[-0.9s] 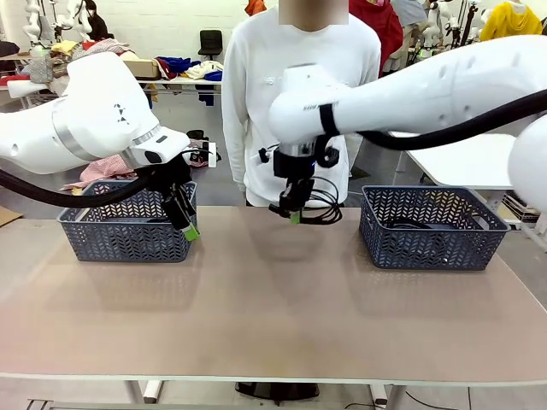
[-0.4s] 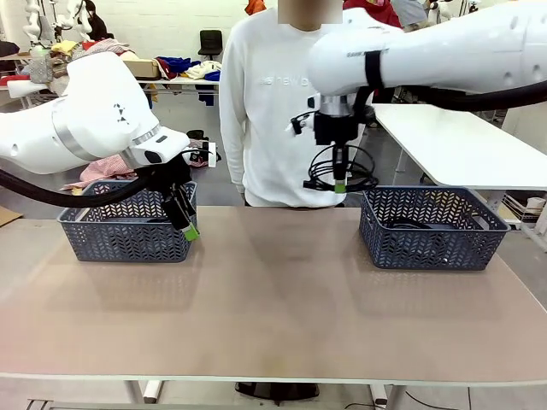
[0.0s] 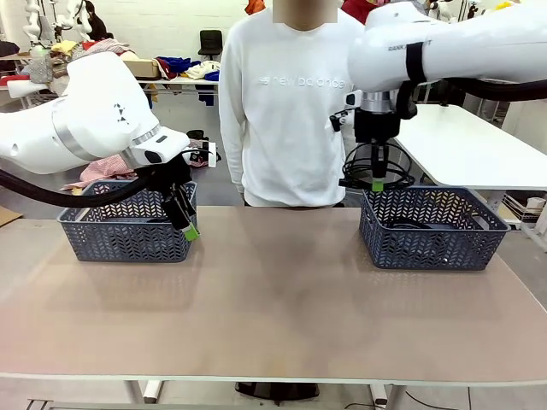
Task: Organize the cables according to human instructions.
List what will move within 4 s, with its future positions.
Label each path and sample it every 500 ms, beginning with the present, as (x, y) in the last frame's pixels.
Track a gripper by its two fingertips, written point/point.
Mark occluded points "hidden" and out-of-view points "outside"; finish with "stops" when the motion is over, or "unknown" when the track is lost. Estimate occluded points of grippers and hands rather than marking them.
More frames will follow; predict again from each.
coiled black cable: (377, 169) (385, 175) (388, 177) (411, 184) (419, 193) (420, 196) (414, 222) (412, 230) (412, 231)
robot's right gripper: (378, 189)/(378, 191) (388, 195)/(388, 197) (387, 195)/(387, 197) (411, 203)/(411, 205) (421, 212)/(421, 214) (421, 215)/(421, 217) (420, 209)/(420, 217) (422, 198)/(422, 214) (422, 198)/(422, 214)

